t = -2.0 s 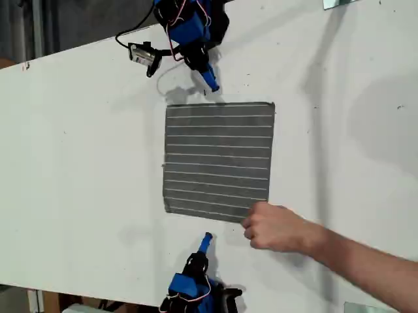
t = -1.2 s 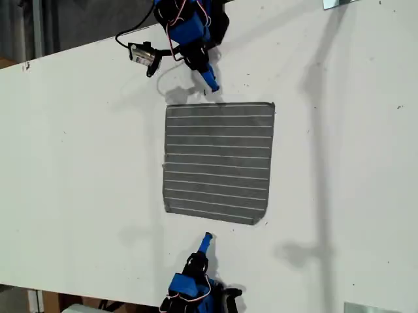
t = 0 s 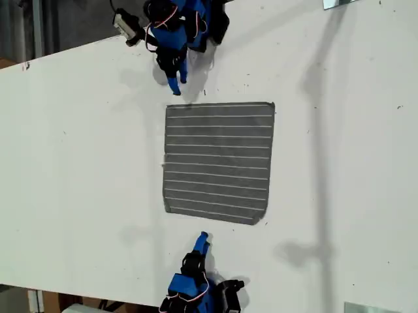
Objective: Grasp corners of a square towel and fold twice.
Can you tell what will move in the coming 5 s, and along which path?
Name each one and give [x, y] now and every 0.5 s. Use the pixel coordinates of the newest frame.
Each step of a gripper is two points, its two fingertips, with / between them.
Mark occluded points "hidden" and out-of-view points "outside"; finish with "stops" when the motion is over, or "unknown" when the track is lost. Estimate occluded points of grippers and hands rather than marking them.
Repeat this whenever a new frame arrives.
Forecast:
robot's left gripper: [208, 240]/[207, 235] [208, 240]/[208, 238] [209, 239]/[208, 235] [195, 238]/[196, 233] [194, 238]/[194, 232] [194, 238]/[194, 232] [196, 238]/[196, 233] [230, 231]/[232, 225] [256, 222]/[260, 214] [258, 221]/[264, 209] [256, 230]/[263, 217]
robot's right gripper: [184, 85]/[189, 76] [207, 84]/[207, 81] [203, 86]/[204, 83] [217, 98]/[211, 81] [258, 95]/[247, 78] [265, 110]/[254, 95] [268, 116]/[268, 116] stops

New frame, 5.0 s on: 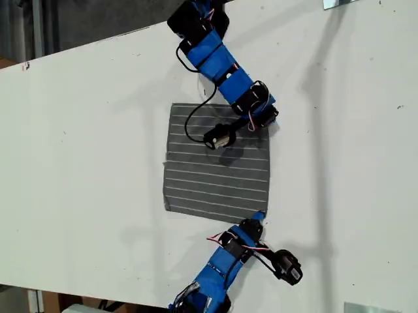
gray striped towel: [218, 162] [218, 162] [219, 162] [220, 162] [214, 162] [200, 161] [195, 161] stops
robot's left gripper: [256, 230]/[263, 217] [260, 220]/[260, 219] [265, 215]/[265, 215] [261, 208]/[262, 208] [240, 206]/[240, 206] [194, 209]/[194, 209] [172, 211]/[172, 211] [174, 207]/[174, 207] [188, 209]/[189, 208] [197, 209]/[197, 209] [191, 215]/[193, 208]
robot's right gripper: [268, 115]/[268, 115] [268, 116]/[268, 115] [269, 109]/[269, 109] [259, 106]/[259, 106] [244, 118]/[244, 117] [201, 119]/[201, 119] [183, 109]/[183, 109] [185, 107]/[185, 107] [198, 106]/[198, 106] [205, 105]/[205, 104] [203, 101]/[198, 85]

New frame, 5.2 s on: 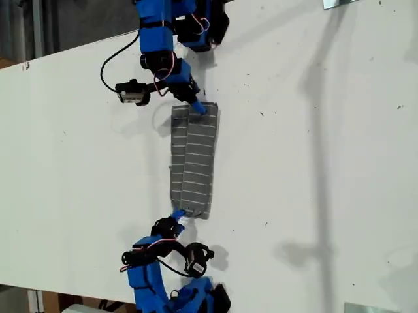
gray striped towel: [193, 159] [192, 161] [189, 156] [186, 141] [187, 141] [188, 142] [188, 148] [188, 151] stops
robot's left gripper: [183, 222]/[184, 214] [184, 232]/[184, 220] stops
robot's right gripper: [197, 98]/[193, 82] [198, 99]/[193, 80] [194, 110]/[194, 109] [197, 86]/[197, 85] [196, 81]/[196, 80] [187, 121]/[186, 121] [184, 143]/[184, 143] [189, 166]/[189, 166] [186, 169]/[181, 159] [173, 153]/[169, 140] [201, 108]/[201, 97]

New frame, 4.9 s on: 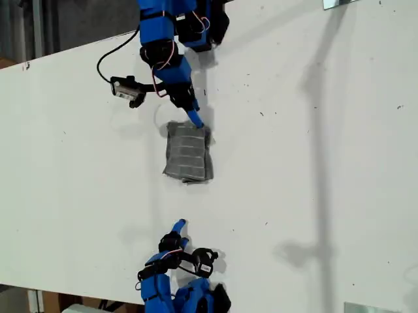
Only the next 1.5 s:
robot's left gripper: [185, 235]/[185, 222] [185, 235]/[184, 222] [193, 240]/[189, 230] [207, 240]/[206, 232]
robot's right gripper: [195, 117]/[194, 104] [207, 94]/[208, 84] [214, 85]/[216, 72] [214, 83]/[212, 74]

